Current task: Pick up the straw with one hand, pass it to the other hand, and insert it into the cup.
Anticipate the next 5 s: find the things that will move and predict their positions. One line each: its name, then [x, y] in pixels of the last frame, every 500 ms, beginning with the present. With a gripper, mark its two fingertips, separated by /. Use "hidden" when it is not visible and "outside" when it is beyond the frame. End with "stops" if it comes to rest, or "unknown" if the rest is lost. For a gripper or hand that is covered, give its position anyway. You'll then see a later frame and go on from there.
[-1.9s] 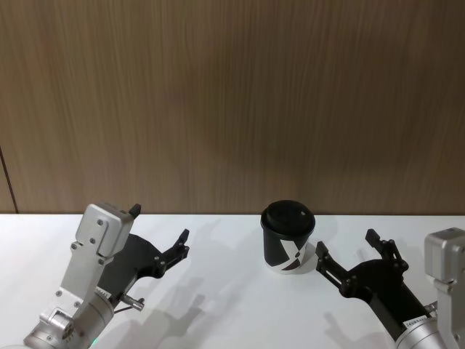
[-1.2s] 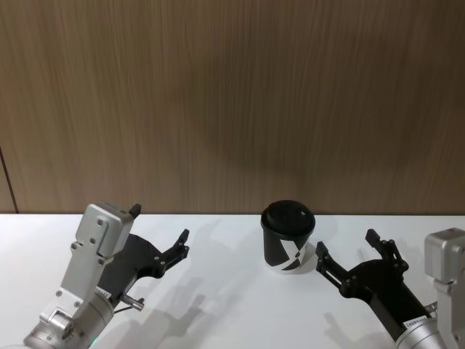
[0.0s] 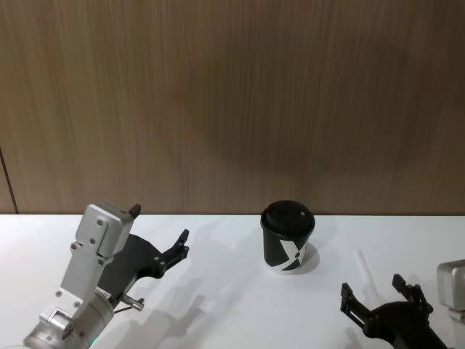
robot's right gripper: [347, 287]/[397, 277] [353, 309]/[403, 301] [350, 321]/[399, 314] [351, 324]/[399, 319] [354, 328]/[401, 323] [355, 330]/[403, 325] [362, 329]/[409, 325] [363, 331]/[409, 326] [363, 331]/[409, 326] [365, 331]/[406, 326] [371, 330]/[399, 327]

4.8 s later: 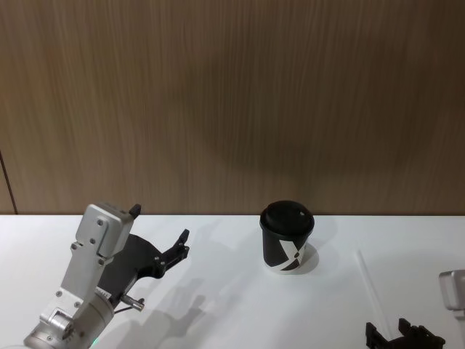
white straw: [375, 295] [375, 295] [375, 295] [369, 294] [363, 294] [362, 293] [373, 280] [400, 247] [414, 218] [395, 212] [359, 224]
robot's right gripper: [370, 330]/[401, 326] [372, 330]/[397, 327] [374, 330]/[395, 327] [378, 330]/[392, 328] [385, 331]/[387, 330] [386, 331]/[387, 330] [393, 321]/[395, 321] [429, 282]/[431, 282] [451, 258]/[452, 258] [441, 253]/[442, 252] [407, 264]/[408, 263]

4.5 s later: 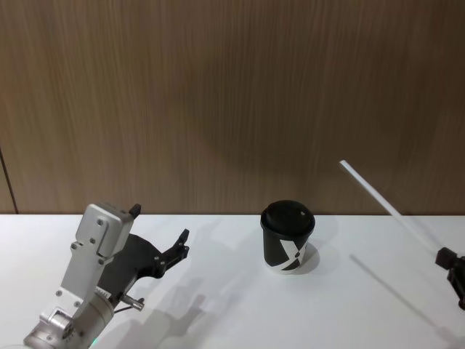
white straw: [395, 212] [359, 224] [333, 232] [324, 235] [320, 236] stops
robot's left gripper: [139, 206]/[185, 231] [139, 206]/[185, 231] [139, 206]/[185, 231] [139, 206]/[185, 231] [148, 206]/[193, 233] [175, 206]/[217, 235] [206, 210]/[244, 239] [237, 217]/[268, 239] [251, 217]/[279, 227] [267, 221]/[294, 223] [278, 222]/[304, 221]
robot's right gripper: [441, 253]/[442, 252] [407, 264]/[408, 263] [389, 270]/[390, 268] [381, 271]/[381, 270] stops

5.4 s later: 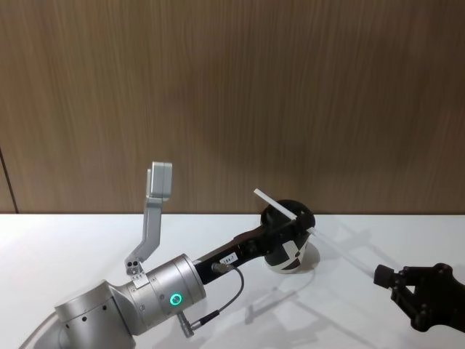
white straw: [319, 236] [319, 236] [319, 238] [319, 238] [318, 239] [317, 239] [317, 238] [316, 234] [314, 214] [312, 195] [300, 184]
robot's left gripper: [285, 219]/[310, 217] [289, 216]/[314, 212] [295, 214]/[310, 211] [298, 214]/[302, 213] [298, 214]/[300, 214] [297, 214]/[299, 214] [298, 214]/[299, 214] [300, 206]/[301, 206] [309, 182]/[310, 182] [304, 167]/[306, 168] [294, 160]/[295, 161]
robot's right gripper: [377, 272]/[378, 270] [377, 271]/[378, 270] [377, 272]/[378, 270] [377, 272]/[378, 270] [377, 272]/[378, 270] [374, 273]/[378, 267] [365, 280]/[380, 258] [361, 289]/[386, 252] stops

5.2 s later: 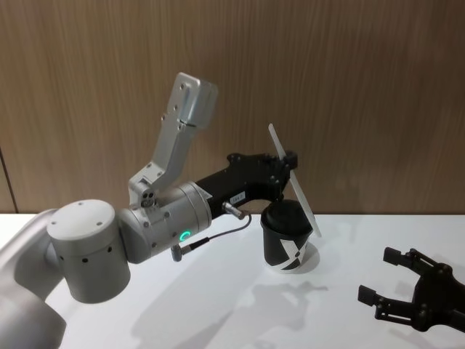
white straw: [295, 180] [294, 171] [293, 164] [294, 162] [294, 161] [295, 162] [294, 163] [293, 165] [296, 175] [303, 194] [308, 206]
robot's left gripper: [292, 155]/[294, 156] [293, 146]/[295, 147] [293, 140]/[295, 141] [295, 138]/[297, 139] [296, 139]/[297, 141] [297, 140]/[299, 141] [296, 140]/[298, 141] [294, 144]/[296, 145] [296, 147]/[298, 148] [291, 142]/[310, 154] [281, 139]/[318, 162]

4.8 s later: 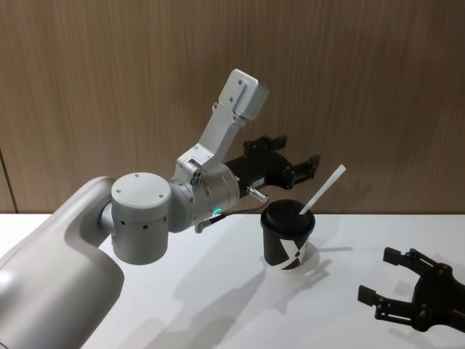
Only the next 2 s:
robot's left gripper: [286, 139]/[316, 158] [275, 146]/[314, 171] [262, 154]/[302, 180] [254, 155]/[295, 179] [255, 158]/[296, 181]
robot's right gripper: [361, 289]/[386, 252] [355, 268]/[381, 231] [355, 220]/[387, 191] [371, 194]/[410, 174] [376, 195]/[415, 178]

